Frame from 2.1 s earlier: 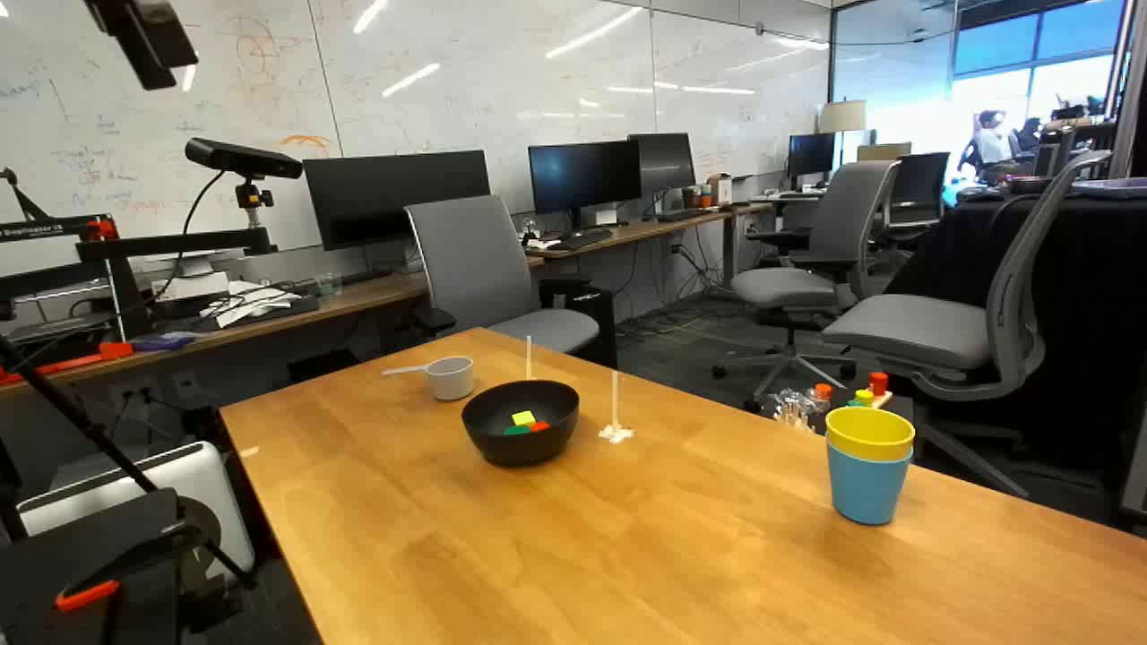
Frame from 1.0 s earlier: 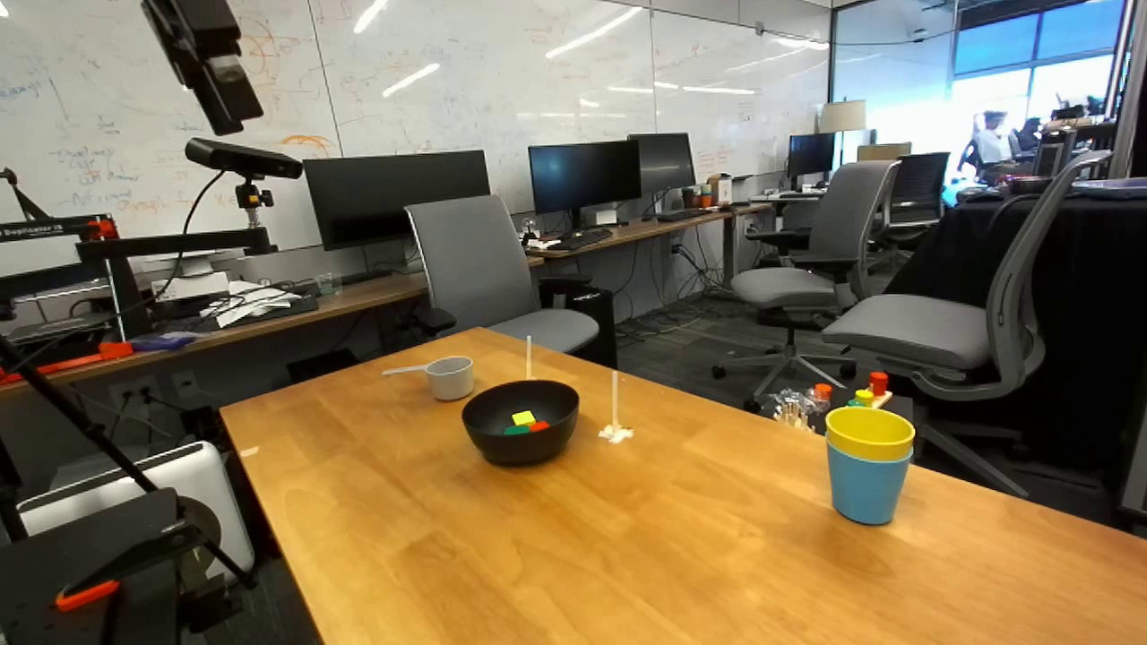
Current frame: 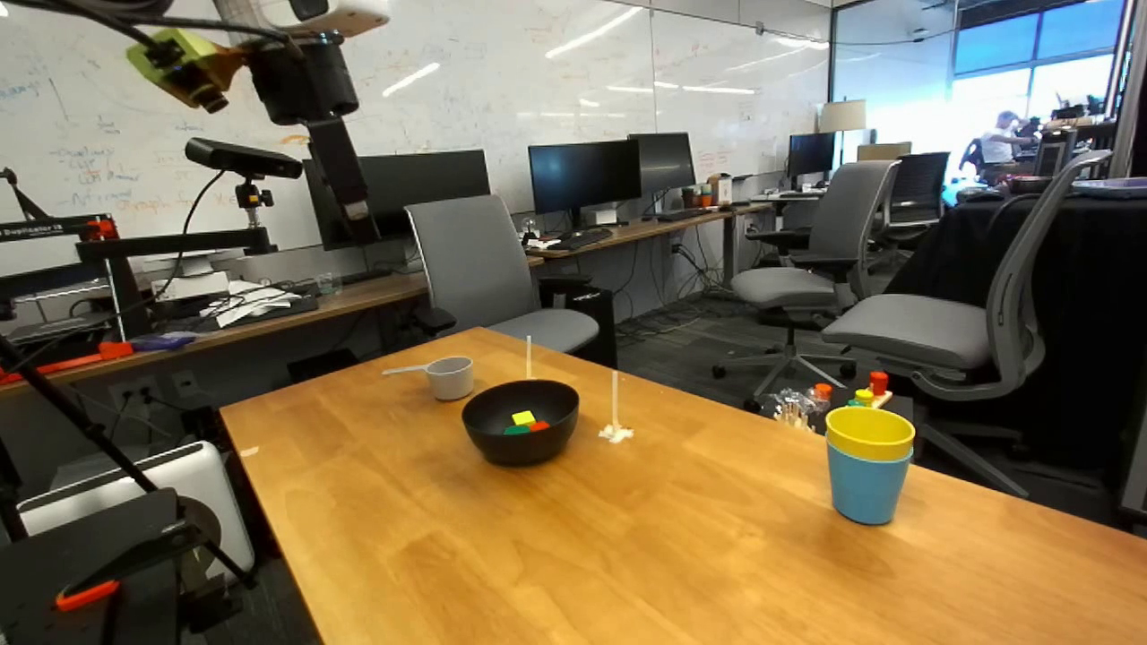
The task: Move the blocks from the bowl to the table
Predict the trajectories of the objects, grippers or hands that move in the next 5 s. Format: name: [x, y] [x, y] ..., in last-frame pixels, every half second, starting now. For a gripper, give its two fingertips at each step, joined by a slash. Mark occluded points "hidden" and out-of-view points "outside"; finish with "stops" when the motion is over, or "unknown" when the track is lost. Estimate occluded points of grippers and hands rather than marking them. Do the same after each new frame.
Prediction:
gripper: [370, 242]/[362, 235] [437, 262]/[427, 249] [482, 282]/[470, 267] [504, 301]/[492, 284] [513, 332]/[503, 315] [508, 365]/[498, 345] [516, 389]/[506, 368] [518, 403]/[507, 381] [526, 409]/[516, 388] [537, 420]/[530, 405] [534, 418]/[527, 403]

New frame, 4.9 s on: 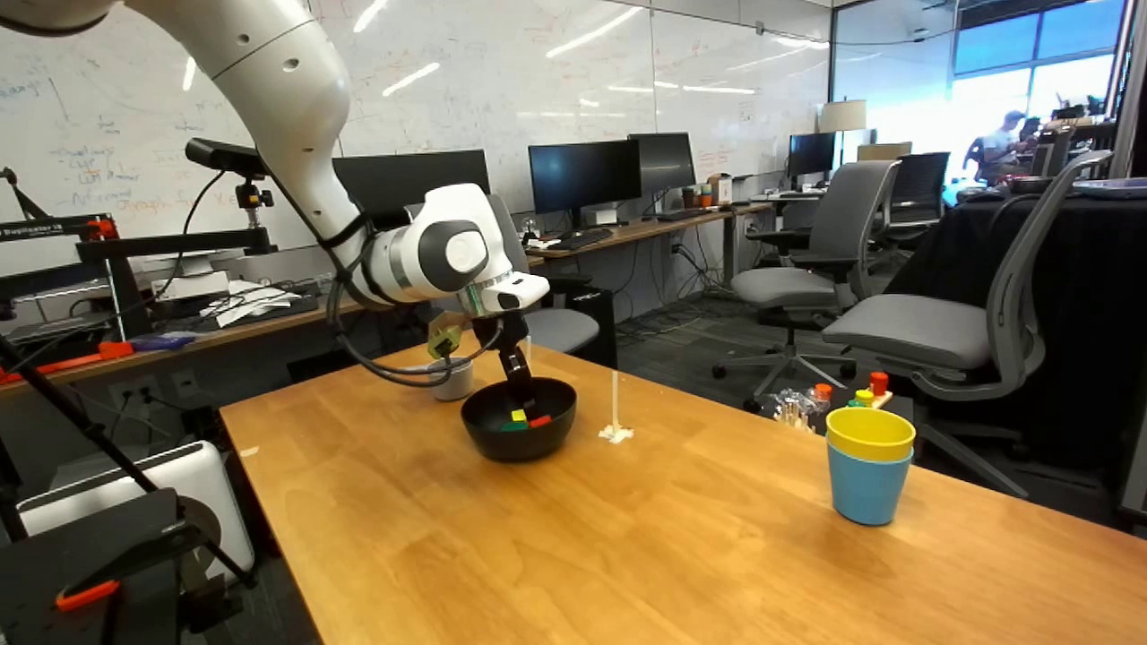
yellow block: [520, 421] [516, 417] [516, 417] [513, 417] [511, 418] [509, 419] [509, 419] [511, 413] [514, 385] [516, 348] [532, 322]
gripper: [535, 418]/[528, 403] [531, 422]/[521, 400] [533, 425]/[527, 410] [527, 423]/[518, 403] [525, 419]/[518, 405] [524, 422]/[520, 413] [524, 422]/[520, 413] [525, 419]/[520, 409] [530, 391]/[527, 382] [530, 348]/[527, 341] [546, 316]/[543, 310]

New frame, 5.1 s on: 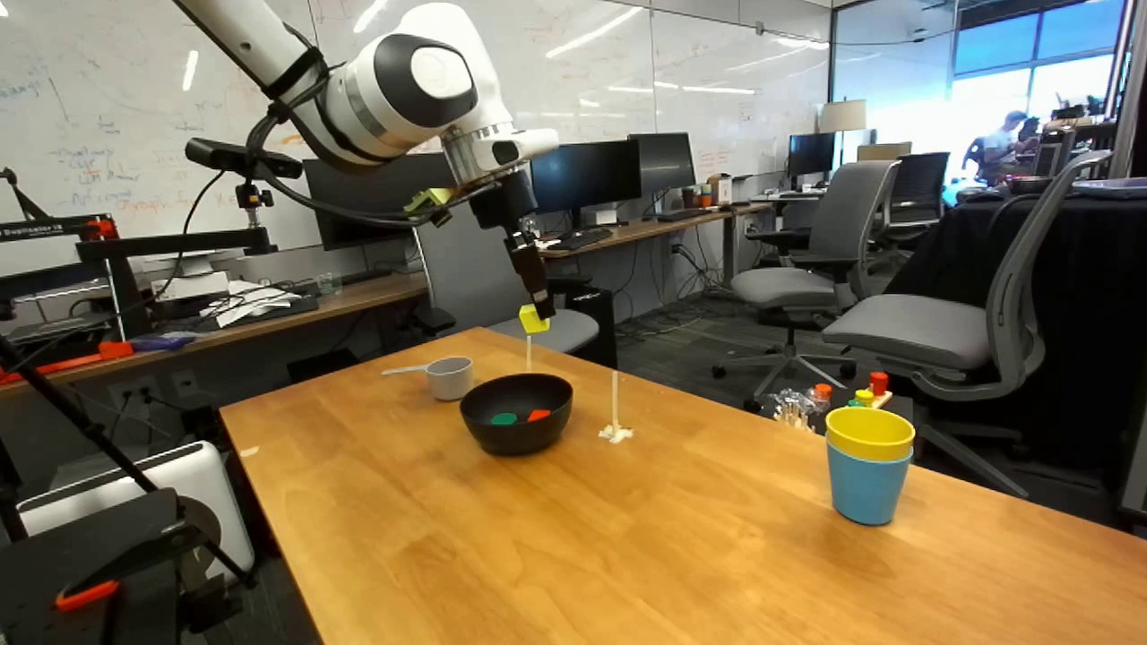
yellow block: [534, 319] [534, 360] [519, 415] [512, 478] [509, 543] stops
gripper: [550, 316]/[546, 310] [552, 358]/[550, 350] [532, 412]/[530, 401] [534, 476]/[530, 462] [525, 546]/[523, 528] [526, 548]/[525, 529] [529, 532]/[524, 494] [531, 458]/[522, 433] [506, 383]/[492, 371] [482, 371]/[466, 361] [478, 387]/[464, 372]

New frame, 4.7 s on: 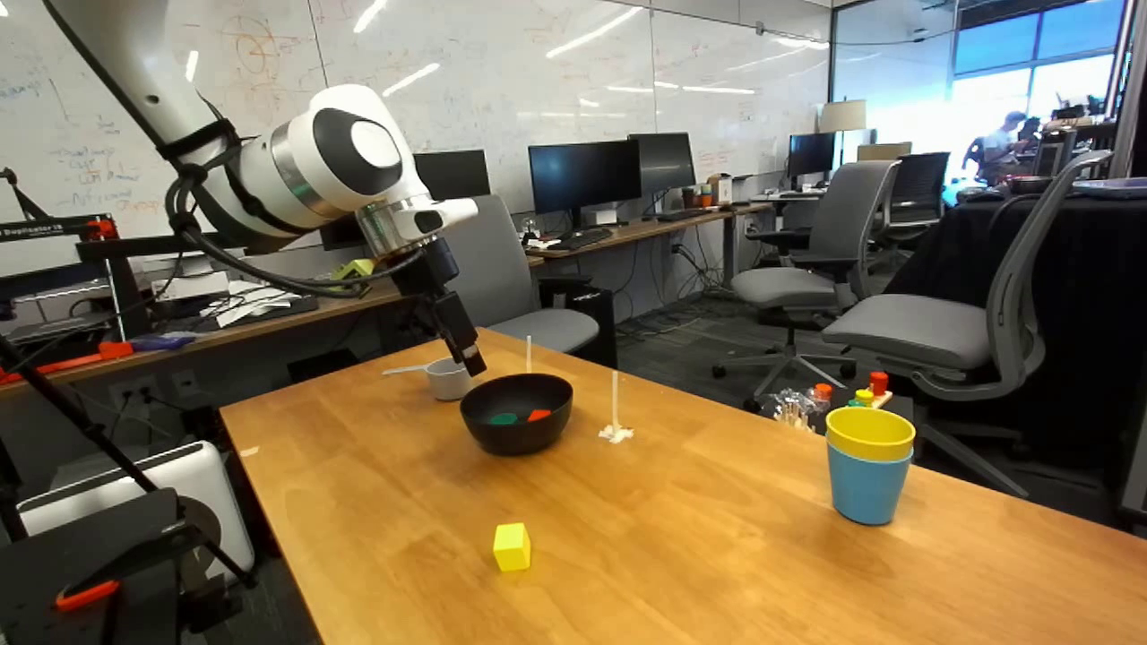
green cylinder block: [504, 425] [504, 425] [504, 425] [504, 425] [504, 425] [504, 425] [506, 424] [511, 423] [514, 416] [522, 381] [536, 340]
gripper: [480, 371]/[465, 361] [479, 394]/[465, 379] [506, 384]/[488, 367] [515, 405]/[496, 387] [511, 423]/[491, 405] [513, 433]/[494, 414] [515, 447]/[500, 431] [512, 443]/[503, 434] [510, 428]/[501, 420] [521, 392]/[511, 384] [534, 353]/[525, 347]

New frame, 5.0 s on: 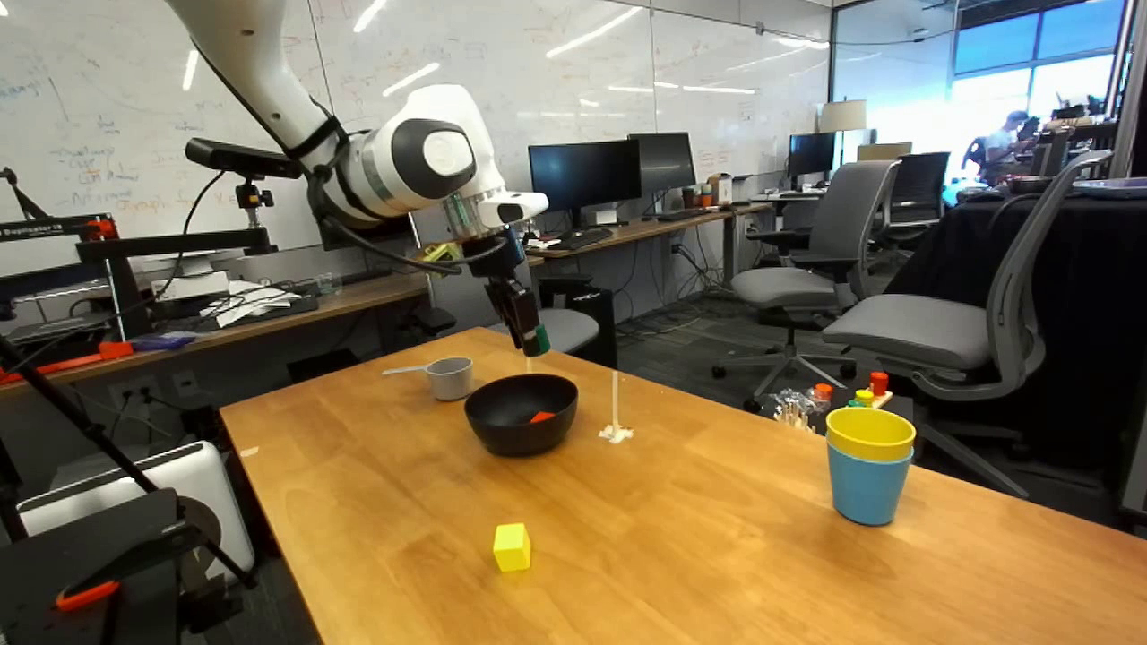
green cylinder block: [536, 340] [540, 354] [507, 392] [487, 430] [473, 479] [466, 507] stops
gripper: [534, 353]/[525, 347] [540, 360]/[531, 353] [501, 408]/[495, 398] [480, 444]/[473, 432] [464, 498]/[459, 482] [457, 528]/[454, 509] [454, 530]/[452, 509] [461, 500]/[455, 466] [481, 449]/[468, 426] [498, 382]/[476, 371] [520, 360]/[488, 355]

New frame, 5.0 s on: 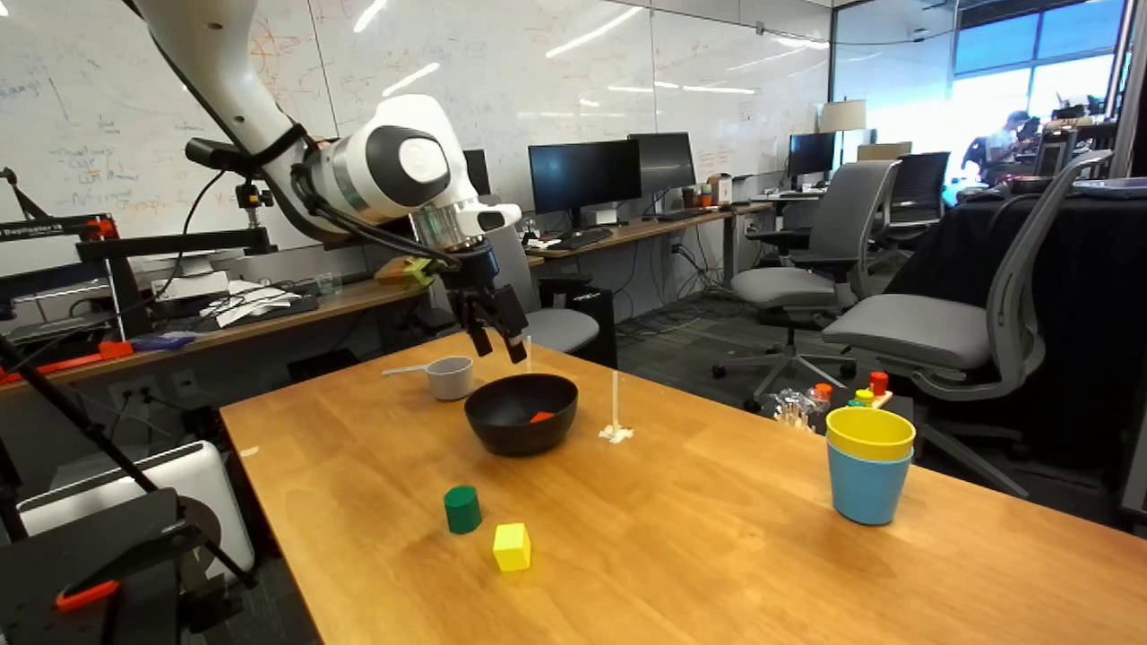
red block: [541, 423] [541, 423] [541, 423] [541, 423] [541, 423] [540, 423] [534, 425] [533, 418] [537, 384] [540, 349] [553, 323]
gripper: [520, 360]/[488, 355] [540, 387]/[502, 378] [547, 395]/[508, 386] [555, 411]/[514, 400] [556, 422]/[515, 410] [553, 432]/[513, 420] [543, 442]/[524, 436] [539, 440]/[525, 436] [544, 422]/[530, 418] [546, 376]/[531, 374] [550, 332]/[536, 330]

